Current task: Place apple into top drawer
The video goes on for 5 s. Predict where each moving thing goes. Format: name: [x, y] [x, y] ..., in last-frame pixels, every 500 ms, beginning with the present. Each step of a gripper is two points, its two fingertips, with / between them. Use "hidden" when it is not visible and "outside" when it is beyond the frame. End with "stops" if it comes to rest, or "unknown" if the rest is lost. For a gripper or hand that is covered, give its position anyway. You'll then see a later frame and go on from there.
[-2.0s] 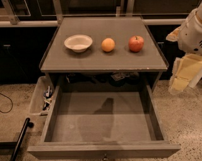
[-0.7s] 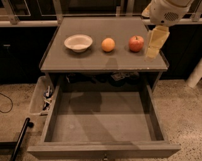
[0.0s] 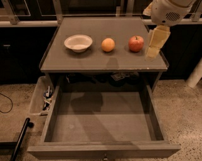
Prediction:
robot gripper: [149, 59]/[144, 13] [143, 59]/[145, 15] [136, 58]/[141, 18] [136, 58]/[142, 19] [133, 58]/[143, 22] [131, 57]/[143, 27] [130, 55]/[143, 31] [130, 56]/[143, 34] [130, 54]/[141, 37] [130, 51]/[138, 39] [130, 51]/[138, 39]

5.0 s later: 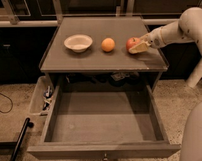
red apple: [134, 45] [134, 45] [136, 47] [139, 51] [142, 57] [146, 63] [146, 76] [141, 85] [137, 95] [129, 98] [119, 103]
robot gripper: [130, 51]/[138, 39] [130, 51]/[138, 39] [132, 53]/[140, 41] [135, 58]/[143, 44] [138, 65]/[146, 48] [142, 73]/[149, 54] [142, 86]/[149, 66] [138, 95]/[144, 76] [134, 104]/[139, 86] [126, 106]/[132, 89] [117, 112]/[122, 95]

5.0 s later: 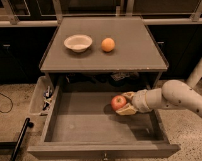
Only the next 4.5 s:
red apple: [119, 103] [116, 106] [115, 107] [114, 109] [114, 109] [114, 111] stops
robot gripper: [117, 112]/[122, 95] [114, 114]/[119, 97] [113, 116]/[118, 99] [112, 117]/[117, 100] [112, 118]/[117, 101] [114, 124]/[119, 100] [119, 129]/[126, 95] [129, 126]/[136, 89] [144, 118]/[150, 79] [154, 112]/[159, 72]

